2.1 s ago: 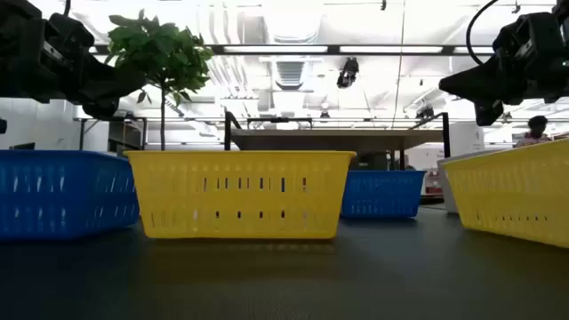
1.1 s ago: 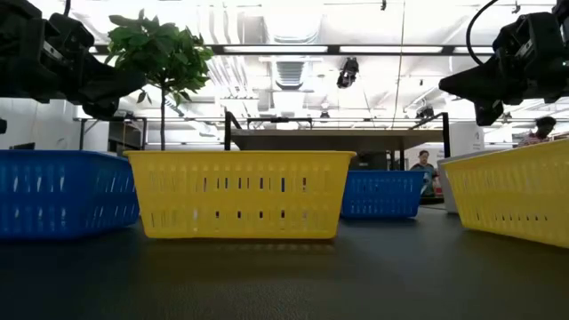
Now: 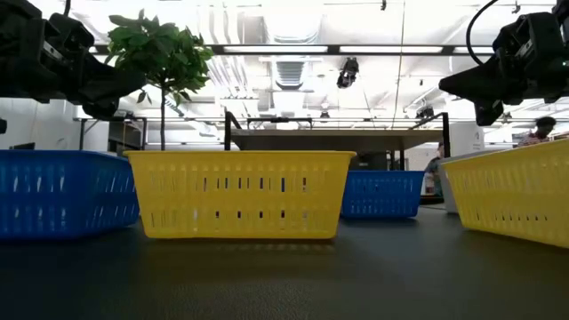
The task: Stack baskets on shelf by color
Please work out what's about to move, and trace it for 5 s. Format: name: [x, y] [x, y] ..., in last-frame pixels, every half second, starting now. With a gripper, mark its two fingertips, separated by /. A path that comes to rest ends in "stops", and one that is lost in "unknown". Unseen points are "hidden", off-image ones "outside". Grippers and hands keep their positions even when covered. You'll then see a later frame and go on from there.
left gripper: [147, 80]/[145, 76] [148, 66]/[146, 62] outside outside outside outside outside outside [271, 79]/[269, 77] [257, 127]/[254, 125] [260, 164]/[255, 161]
right gripper: [439, 86]/[441, 83] [439, 86]/[441, 83] [438, 86]/[440, 83] [441, 56]/[443, 52] outside outside outside outside outside outside outside

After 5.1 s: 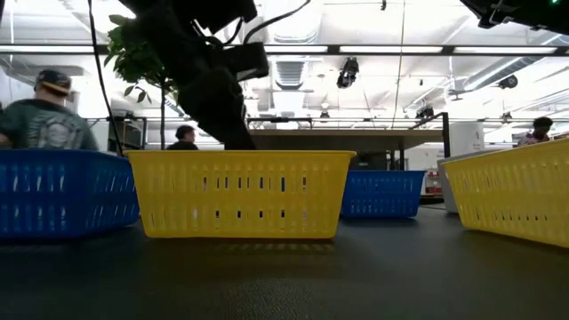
small blue slotted basket: hidden hidden hidden hidden [306, 20] [302, 48] [287, 93] [282, 107] [276, 113] stops
left gripper: [261, 171]/[256, 167] [254, 184]/[251, 181] [256, 187]/[254, 186] [276, 168]/[273, 166] outside [307, 63]/[304, 61] [301, 84]/[298, 83] [295, 102]/[292, 101] [291, 108]/[288, 107] [296, 97]/[292, 95] [288, 97]/[284, 95]

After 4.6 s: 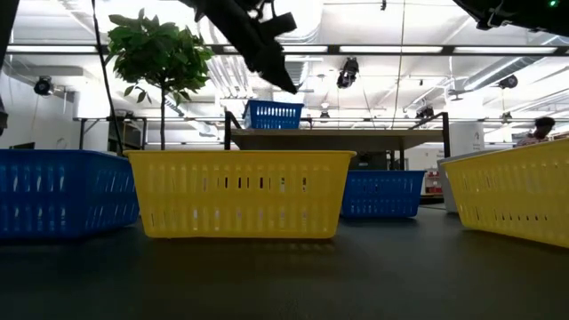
left gripper: [297, 93]/[293, 92] [285, 97]/[282, 96] [274, 101]/[270, 100] [274, 88]/[271, 86] [283, 62]/[280, 60] [292, 21]/[289, 20] outside outside outside outside outside
right gripper: outside outside outside outside outside outside outside outside [478, 121]/[485, 122] [467, 149]/[481, 152] [468, 176]/[477, 178]

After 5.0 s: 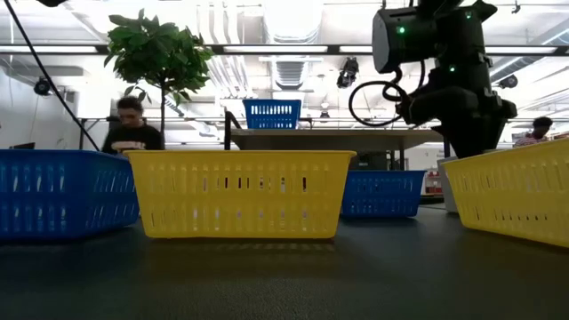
white bin with handles: [487, 182] [473, 126] [459, 69] [432, 56] [397, 71] [362, 87] [351, 95] [345, 102] [343, 107] stops
right gripper: [468, 176]/[477, 178] outside outside outside outside [385, 84]/[389, 84] [379, 90]/[383, 90] [372, 98]/[375, 98] [370, 100]/[374, 100] [379, 94]/[382, 94] [387, 87]/[391, 87]

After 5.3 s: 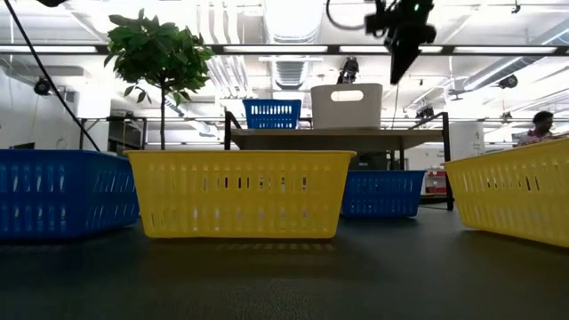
small blue slotted basket: [378, 194] [378, 194] [378, 194] [378, 194] [378, 194] [378, 194] [378, 194] [365, 161] [331, 79] [305, 29] [291, 25]
right gripper: [392, 84]/[396, 84] [379, 119]/[382, 119] [370, 116]/[373, 116] [377, 105]/[380, 105] [383, 94]/[387, 94] [390, 83]/[394, 84] [384, 152]/[393, 154] [380, 193]/[392, 196] outside outside [287, 8]/[290, 9]

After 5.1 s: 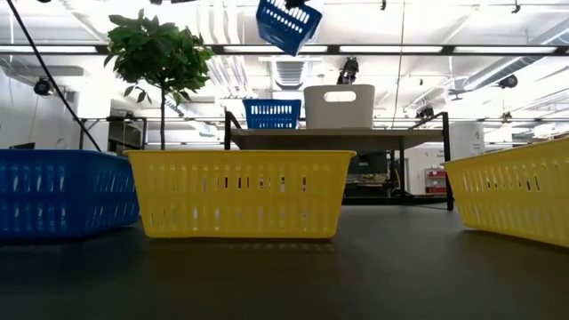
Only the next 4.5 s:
small blue slotted basket: [288, 24] [277, 41] [274, 56] [275, 71] [276, 85] [274, 95] [272, 103] [270, 111] stops
right gripper: [287, 8]/[290, 9] [275, 27]/[277, 28] [272, 44]/[275, 46] [272, 62]/[275, 63] [272, 79]/[276, 80] [291, 85]/[294, 86] [314, 87]/[318, 88] [338, 90]/[341, 91] outside outside

